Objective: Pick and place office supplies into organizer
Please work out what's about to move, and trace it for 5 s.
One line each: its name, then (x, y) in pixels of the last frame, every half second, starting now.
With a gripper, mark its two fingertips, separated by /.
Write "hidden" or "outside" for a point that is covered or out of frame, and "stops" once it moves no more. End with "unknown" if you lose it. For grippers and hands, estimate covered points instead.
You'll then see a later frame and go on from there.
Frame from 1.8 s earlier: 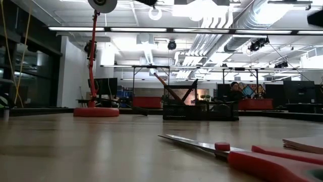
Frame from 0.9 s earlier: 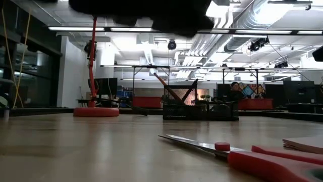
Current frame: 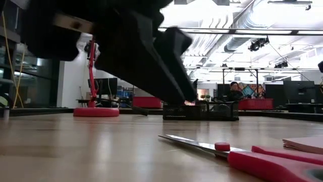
red-handled scissors: (257, 158) (257, 158) (257, 158) (257, 158) (263, 157) (283, 153) (275, 147) (275, 146) (275, 146) (274, 146) (265, 145)
robot's left gripper: (198, 79)/(187, 79) (141, 15)/(134, 9) outside outside outside outside outside outside outside outside outside
robot's right gripper: outside outside outside/(290, 72) outside/(296, 71) outside outside (257, 146)/(246, 129) outside/(289, 115) outside/(250, 116) (300, 165)/(236, 138) (262, 164)/(217, 137)

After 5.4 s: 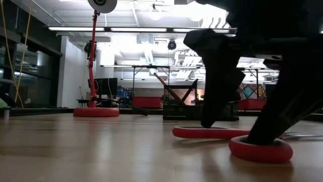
red-handled scissors: (250, 141) (248, 141) (237, 139) (241, 138) (242, 138) (242, 138) (232, 137) (219, 100) (205, 55) (195, 18) (197, 17)
robot's right gripper: (246, 157)/(209, 132) (246, 162)/(210, 142) (225, 153)/(211, 145) (230, 140)/(212, 129) (222, 125)/(210, 118) (226, 132)/(207, 123) (217, 147)/(203, 138) (187, 103)/(186, 103) (182, 0)/(182, 0) (180, 8)/(180, 8) outside

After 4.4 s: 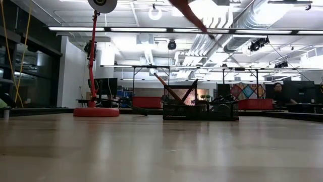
red-handled scissors: (194, 18) (197, 17) (193, 26) (184, 48) (175, 70) (171, 80) (170, 83) stops
robot's right gripper: (180, 1)/(180, 1) outside (191, 5)/(191, 5) (184, 32)/(184, 32) (168, 55)/(168, 55) (168, 67)/(168, 67) (164, 64)/(169, 62) (158, 41)/(162, 43) (159, 27)/(160, 34) (172, 29)/(171, 40) outside/(213, 10)

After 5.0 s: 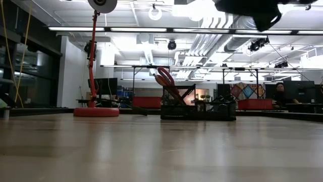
pink sticky note pad: hidden hidden hidden hidden hidden hidden (319, 147) (319, 157) (318, 160) (315, 158) (297, 145)
robot's left gripper: outside outside (113, 11)/(98, 8) (126, 9)/(112, 9) (129, 23)/(111, 26) (132, 9)/(114, 9) (128, 3)/(107, 2) (128, 6)/(106, 5) (130, 0)/outside (132, 3)/(113, 1) (133, 3)/(114, 1)
robot's right gripper: outside/(213, 10) outside/(265, 27) outside outside outside outside outside outside outside outside outside

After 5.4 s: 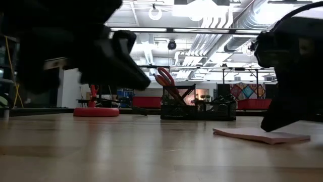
pink sticky note pad: (262, 135) (265, 134) (266, 134) (268, 134) (269, 133) (271, 133) (269, 128) (264, 120) (249, 91) (230, 66) (219, 71)
robot's left gripper: (150, 67)/(146, 69) (179, 81)/(179, 81) (207, 99)/(207, 99) (215, 119)/(215, 119) (227, 122)/(227, 122) (226, 123)/(226, 123) (225, 124)/(225, 124) (225, 124)/(225, 124) (207, 105)/(206, 106) (206, 66)/(206, 66) (205, 66)/(205, 67)
robot's right gripper: (264, 130)/(264, 130) (266, 93)/(266, 93) outside outside (309, 102)/(314, 110) (284, 128)/(288, 132) (271, 125)/(275, 136) (266, 121)/(266, 122) (249, 95)/(249, 95) (232, 59)/(232, 59) (217, 77)/(217, 77)

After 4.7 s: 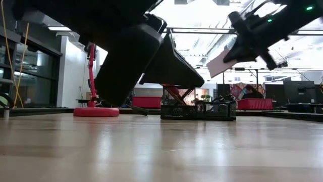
pink sticky note pad: (224, 62) (217, 77) (210, 93) (205, 105) (210, 108) (213, 110) stops
robot's left gripper: (204, 66)/(204, 67) (205, 66)/(205, 67) (204, 68)/(204, 68) (208, 66)/(208, 66) (210, 65)/(210, 66) (198, 74)/(199, 75) (197, 29)/(197, 29) outside (63, 58)/(63, 57) (61, 47)/(61, 47) (12, 46)/(12, 46)
robot's right gripper: (223, 62)/(223, 62) (217, 86)/(217, 86) (209, 102)/(209, 102) (202, 96)/(210, 102) (211, 87)/(222, 89) (220, 86)/(227, 85) (233, 40)/(235, 48) (246, 43)/(246, 52) (245, 53)/(246, 59) (233, 68)/(237, 70) (230, 76)/(234, 79)

